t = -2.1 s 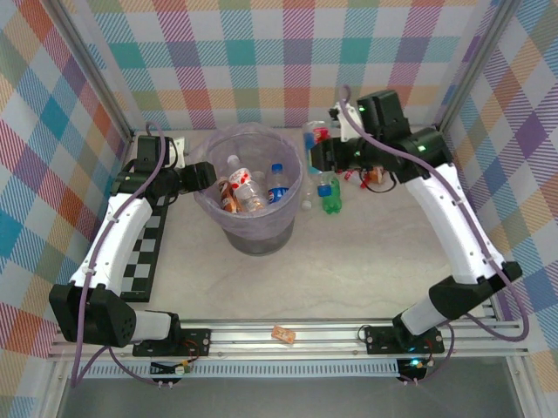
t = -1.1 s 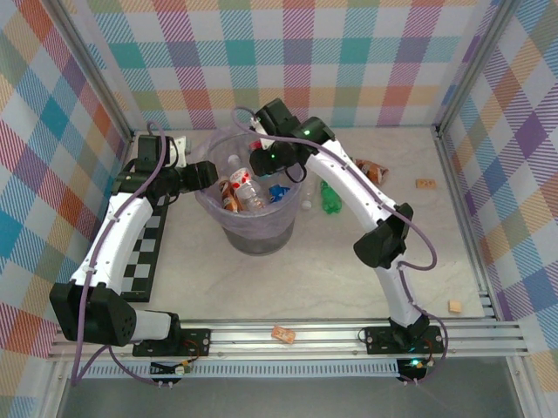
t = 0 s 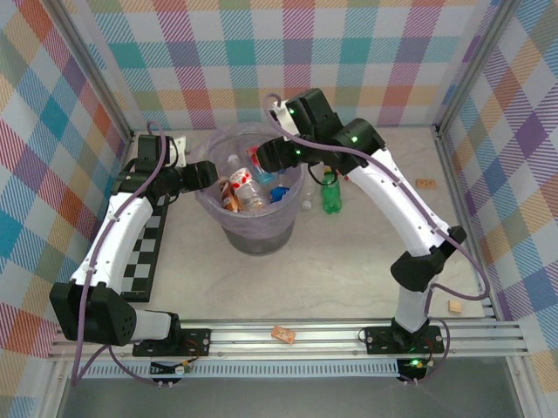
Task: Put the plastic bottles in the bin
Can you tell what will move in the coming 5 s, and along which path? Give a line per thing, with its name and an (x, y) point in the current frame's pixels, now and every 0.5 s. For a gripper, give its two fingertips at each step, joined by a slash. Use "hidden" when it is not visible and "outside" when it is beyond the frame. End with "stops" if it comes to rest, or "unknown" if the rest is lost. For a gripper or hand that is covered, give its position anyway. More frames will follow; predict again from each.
green bottle with yellow cap: (330, 192) (330, 192) (330, 192) (331, 190) (335, 181) (339, 172) (330, 152) (281, 154) (273, 165) (266, 179) (261, 186)
robot's right gripper: (263, 157)/(287, 147) (320, 150)/(345, 146) (323, 174)/(346, 174) (323, 194)/(342, 195) (327, 192)/(340, 194) (334, 177)/(347, 178) (327, 161)/(341, 160) (270, 159)/(284, 155) (274, 174)/(289, 169) (272, 167)/(292, 159) (255, 184)/(270, 177)

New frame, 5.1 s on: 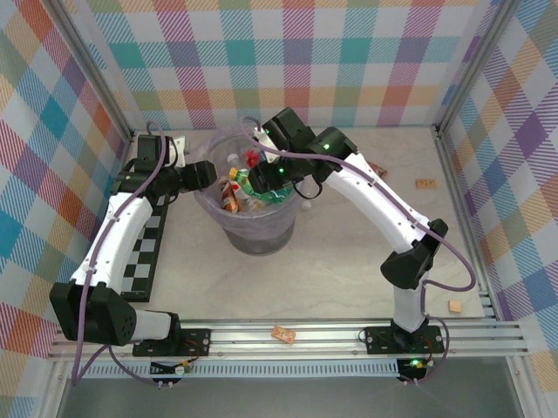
brown bottle with cream cap: (367, 171) (367, 171) (367, 171) (367, 171) (367, 171) (366, 171) (371, 159) (362, 132) (297, 133) (272, 145) (265, 156)
robot's right gripper: (255, 184)/(269, 178) (255, 171)/(275, 162) (324, 148)/(346, 145) (359, 157)/(380, 149) (363, 165)/(381, 156) (358, 177)/(375, 171) (366, 172)/(379, 168) (370, 141)/(386, 138) (296, 151)/(310, 140) (272, 170)/(287, 156) (274, 160)/(293, 142)

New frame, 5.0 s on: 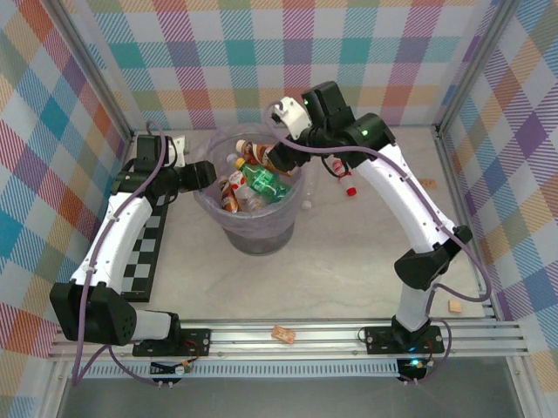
brown bottle with cream cap: (265, 157) (267, 163) (269, 170) stops
whitish bottle with red cap: (341, 167) (341, 167) (341, 167) (341, 167) (341, 167) (341, 167) (341, 168) (341, 169) (345, 169) (351, 162) (338, 141)
robot's right gripper: (273, 156)/(292, 139) (261, 162)/(275, 149) (258, 171)/(274, 159) (262, 165)/(284, 149) (325, 140)/(350, 134) (331, 153)/(354, 151) (324, 157)/(347, 155) (329, 165)/(348, 165) (335, 166)/(348, 167) (344, 155)/(357, 156) (331, 133)/(344, 133)

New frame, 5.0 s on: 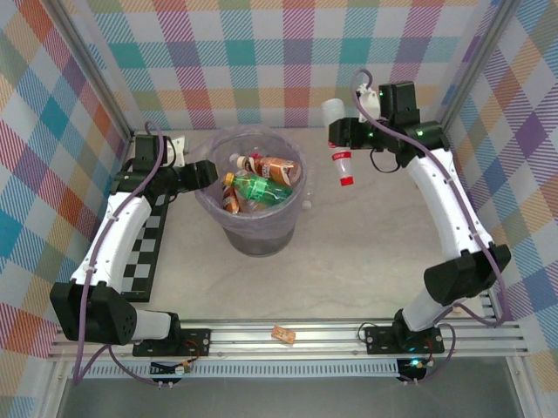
brown bottle with cream cap: (270, 169) (271, 169) (271, 170) (271, 170) (270, 170) (271, 166) (270, 160) (264, 153) (263, 151) (264, 150) (265, 146)
whitish bottle with red cap: (338, 141) (276, 153) (226, 165) (223, 175) (220, 185) (226, 182) (231, 180) stops
robot's left gripper: (194, 178)/(213, 173) (182, 168)/(207, 162) (165, 156)/(190, 150) (179, 162)/(200, 156) (196, 161)/(215, 157) (212, 161)/(228, 159) (216, 163)/(229, 160) (221, 163)/(232, 161) (214, 159)/(230, 157) (210, 160)/(226, 158) (222, 165)/(235, 163)
robot's right gripper: (330, 133)/(343, 133) (256, 150)/(267, 146) (213, 159)/(226, 158) (208, 163)/(230, 160) (239, 151)/(262, 142) (292, 160)/(314, 153) (278, 164)/(298, 158) (263, 175)/(280, 167) (273, 158)/(293, 150) (321, 155)/(343, 155) (318, 172)/(336, 178)

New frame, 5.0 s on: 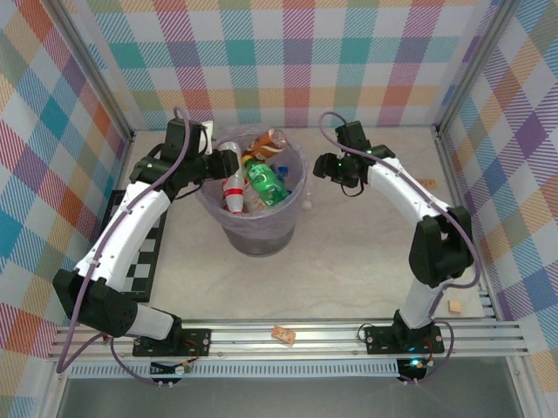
green bottle with yellow cap: (264, 181) (262, 180) (264, 179) (264, 179) (264, 179) (264, 179) (264, 178) (265, 176) (265, 177) (264, 179) (289, 180)
brown bottle with cream cap: (265, 146) (262, 145) (264, 145) (264, 145) (264, 145) (264, 145) (261, 147) (260, 148) (258, 146) (255, 144) (282, 145)
whitish bottle with red cap: (233, 179) (231, 179) (232, 177) (232, 177) (232, 177) (232, 177) (230, 177) (229, 177) (229, 177) (229, 176) (256, 174)
clear unlabelled bottle with white cap: (308, 185) (308, 185) (308, 184) (322, 173) (339, 144) (295, 142) (290, 156) (288, 165) (289, 167) (287, 167) (313, 166)
bin with purple liner: (251, 189) (251, 189) (251, 189) (251, 189) (251, 189) (251, 189) (251, 189) (251, 189) (252, 189) (253, 189) (277, 187)
robot's left gripper: (221, 165)/(235, 163) (219, 164)/(235, 162) (203, 161)/(223, 158) (184, 169)/(202, 164) (191, 178)/(208, 172) (195, 181)/(211, 175) (201, 180)/(216, 175) (199, 174)/(214, 169) (198, 174)/(214, 169) (200, 178)/(215, 173) (210, 178)/(225, 173)
robot's right gripper: (319, 171)/(337, 177) (307, 173)/(325, 181) (307, 178)/(320, 185) (320, 172)/(331, 177) (335, 140)/(349, 143) (293, 135)/(306, 137) (277, 156)/(291, 156) (282, 149)/(304, 146) (281, 134)/(298, 131) (278, 144)/(296, 141) (319, 139)/(340, 140)

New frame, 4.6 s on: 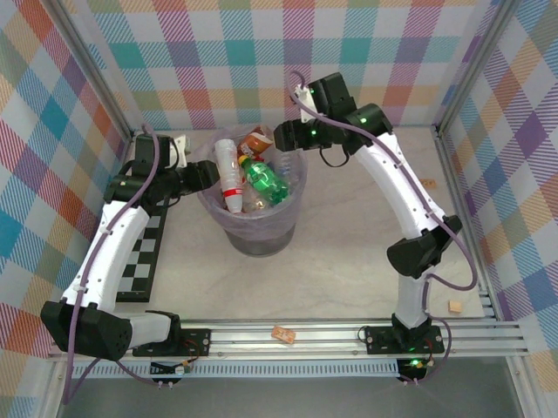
green bottle with yellow cap: (263, 179) (298, 180) (332, 180) (336, 180) (336, 180) (336, 180) (335, 180) (330, 180) (328, 182) (325, 183) (323, 185)
brown bottle with cream cap: (255, 144) (292, 145) (328, 146) (332, 145) (332, 145) (332, 145) (332, 145) (328, 146) (328, 148) stops
whitish bottle with red cap: (229, 176) (265, 173) (300, 170) (302, 167) (301, 167) (301, 167) (301, 167) (296, 167) stops
clear unlabelled bottle with white cap: (287, 167) (323, 166) (357, 165) (362, 165) (362, 165) (362, 165) (362, 165) (357, 166) (355, 169) (353, 173) (351, 176)
bin with purple liner: (253, 189) (286, 187) (318, 185) (322, 184) (322, 184) (322, 184) (321, 184) (317, 185) (316, 186) stops
robot's left gripper: (202, 178)/(217, 173) (217, 177)/(232, 173) (271, 172)/(285, 170) (264, 158)/(293, 156) (182, 155)/(216, 150) (160, 207)/(192, 199) (167, 206)/(198, 200) (171, 209)/(201, 204) stops
robot's right gripper: (280, 139)/(300, 136) (332, 143)/(352, 146) (396, 160)/(415, 171) (402, 176)/(423, 190) (402, 194)/(431, 206) (389, 208)/(415, 220) (381, 206)/(407, 216) (375, 196)/(403, 201) stops

